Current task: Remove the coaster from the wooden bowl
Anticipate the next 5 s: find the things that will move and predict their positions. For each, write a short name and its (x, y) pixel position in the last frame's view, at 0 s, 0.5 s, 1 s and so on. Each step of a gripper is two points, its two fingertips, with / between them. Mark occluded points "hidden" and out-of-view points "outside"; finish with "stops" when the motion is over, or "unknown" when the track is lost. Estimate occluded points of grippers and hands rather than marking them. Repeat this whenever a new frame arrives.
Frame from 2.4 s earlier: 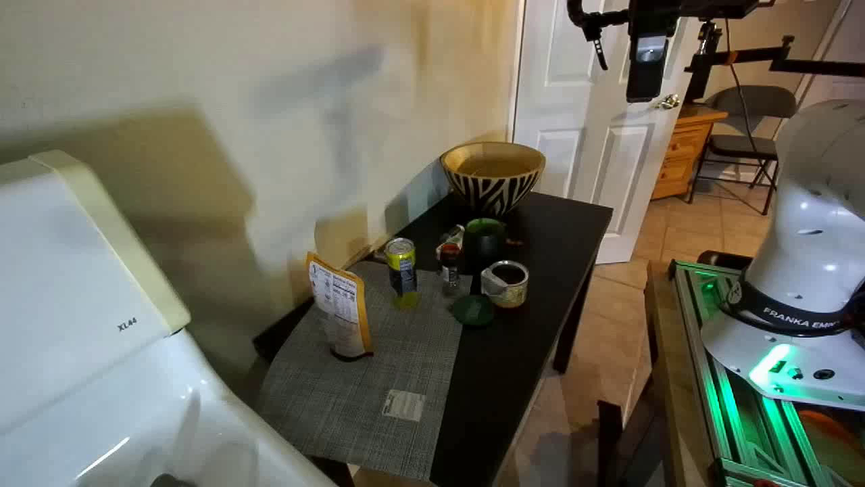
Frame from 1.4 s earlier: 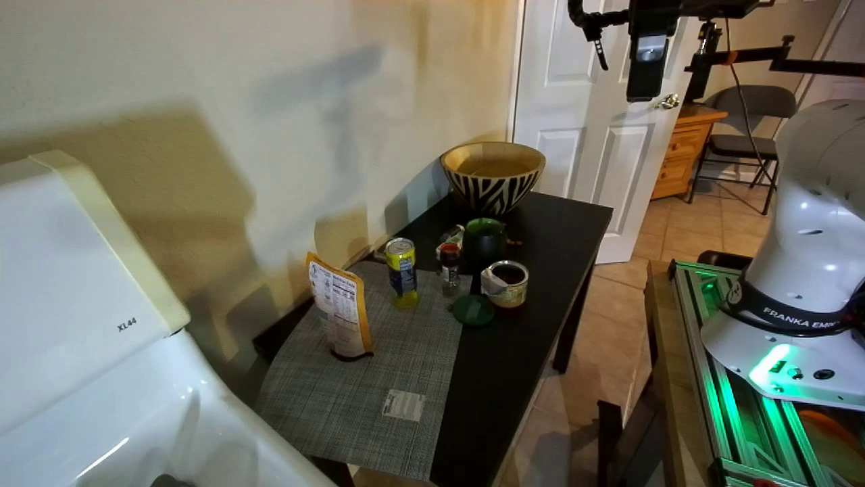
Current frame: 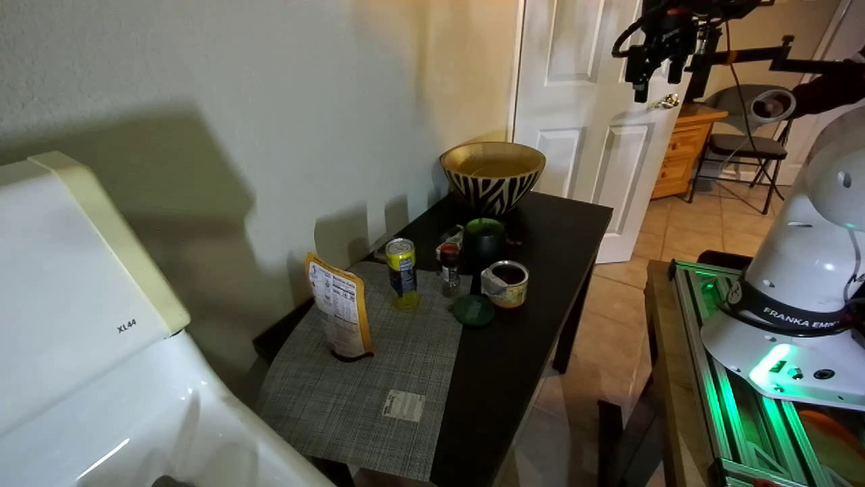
gripper: (672, 84)/(642, 102) (669, 78)/(639, 94) (669, 78)/(639, 94) (645, 73)/(617, 88) (569, 77)/(549, 96) (534, 103)/(516, 119) (530, 108)/(512, 123) (525, 147)/(508, 163) (510, 154)/(495, 170) (503, 154)/(489, 170) (502, 170)/(488, 186)

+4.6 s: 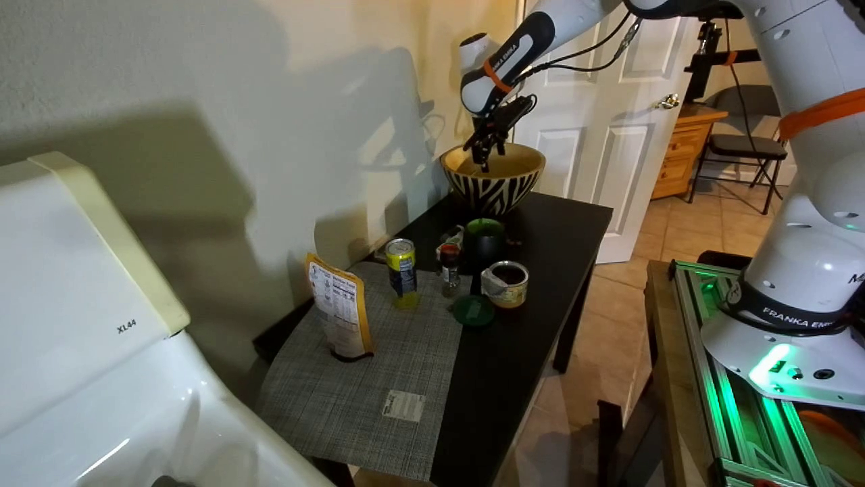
gripper: (502, 155)/(487, 171) (502, 173)/(488, 189) (499, 178)/(488, 194) (493, 177)/(484, 194) (497, 178)/(491, 196) (501, 168)/(496, 189) (503, 148)/(497, 172) (500, 156)/(495, 181) (509, 147)/(500, 170) (506, 152)/(497, 174) (501, 163)/(493, 186)

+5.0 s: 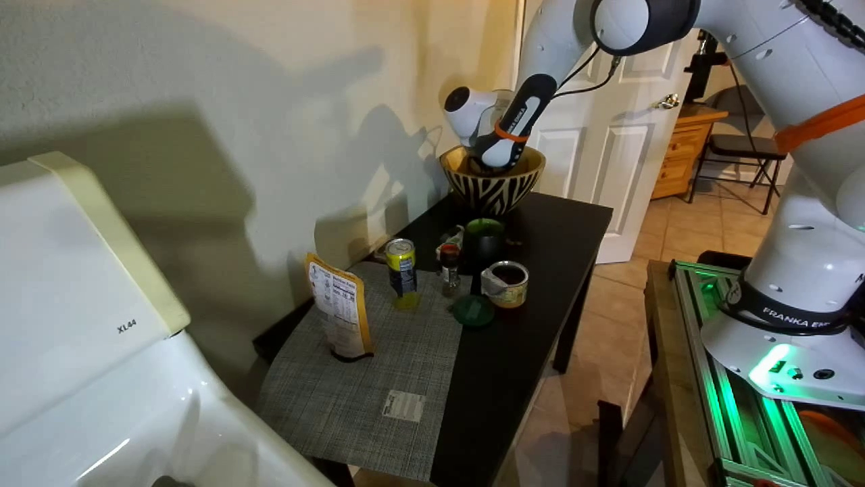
gripper: (501, 163)/(493, 186) (506, 161)/(495, 185) (507, 155)/(495, 179) (502, 151)/(491, 175) (502, 136)/(489, 159) (523, 117)/(510, 134) (536, 111)/(528, 121) (539, 114)/(531, 123) (534, 113)/(527, 117) (520, 128)/(516, 130) (514, 134)/(510, 135)

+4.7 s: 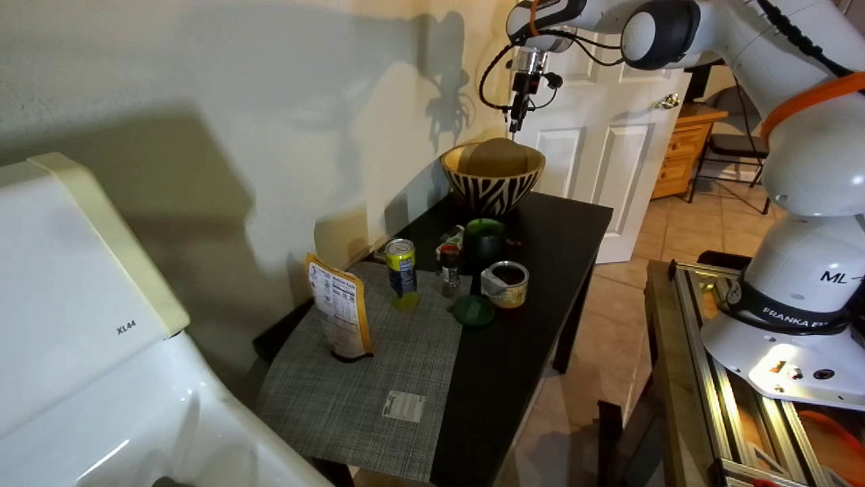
gripper: (517, 131)/(513, 132) (513, 136)/(509, 137) (511, 139)/(508, 140) (507, 144)/(503, 145) (502, 145)/(501, 146) (503, 142)/(502, 143) (501, 111)/(501, 112) (500, 57)/(501, 58) (505, 96)/(509, 96) (509, 105)/(509, 105) (514, 127)/(505, 130)

